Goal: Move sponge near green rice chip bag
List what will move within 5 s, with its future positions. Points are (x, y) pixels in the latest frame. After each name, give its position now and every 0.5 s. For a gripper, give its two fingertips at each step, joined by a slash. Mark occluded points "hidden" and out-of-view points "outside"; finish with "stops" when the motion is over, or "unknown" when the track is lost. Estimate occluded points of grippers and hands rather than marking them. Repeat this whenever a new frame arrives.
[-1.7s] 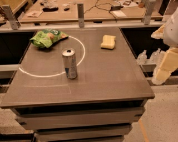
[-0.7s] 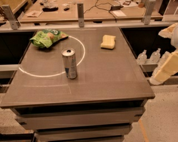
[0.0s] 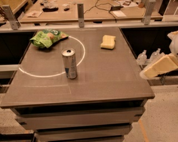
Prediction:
robot gripper: (142, 75)/(169, 35) (139, 65)/(174, 42) (136, 61)/(174, 44) (128, 57)/(166, 42) (112, 49)/(147, 35) (100, 43)/(133, 32) (95, 44)/(125, 33) (94, 47)/(122, 34) (93, 47)/(121, 34) (93, 44)/(121, 30) (97, 43)/(122, 31)

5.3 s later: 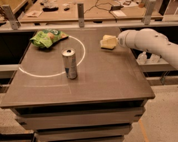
yellow sponge: (108, 42) (108, 42) (108, 42) (109, 42) (109, 42) (109, 41) (110, 41) (110, 41) (111, 40) (114, 37) (115, 28)
robot gripper: (101, 43)/(123, 32) (102, 44)/(124, 35) (103, 46)/(122, 37) (103, 47)/(119, 39) (104, 46)/(118, 39) (104, 46)/(117, 39) (104, 46)/(116, 39) (104, 46)/(116, 39) (106, 45)/(118, 38) (109, 43)/(120, 36) (111, 35)/(122, 28)

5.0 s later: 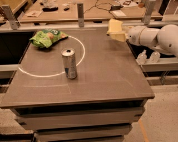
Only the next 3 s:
yellow sponge: (115, 28) (94, 16) (74, 12) (63, 14) (58, 15) (55, 22) (51, 29)
robot gripper: (111, 35)/(122, 28) (93, 27)/(101, 13) (76, 25)/(80, 6) (66, 26)/(68, 7) (62, 27)/(63, 8) (59, 33)/(60, 15) (56, 39)/(56, 22)

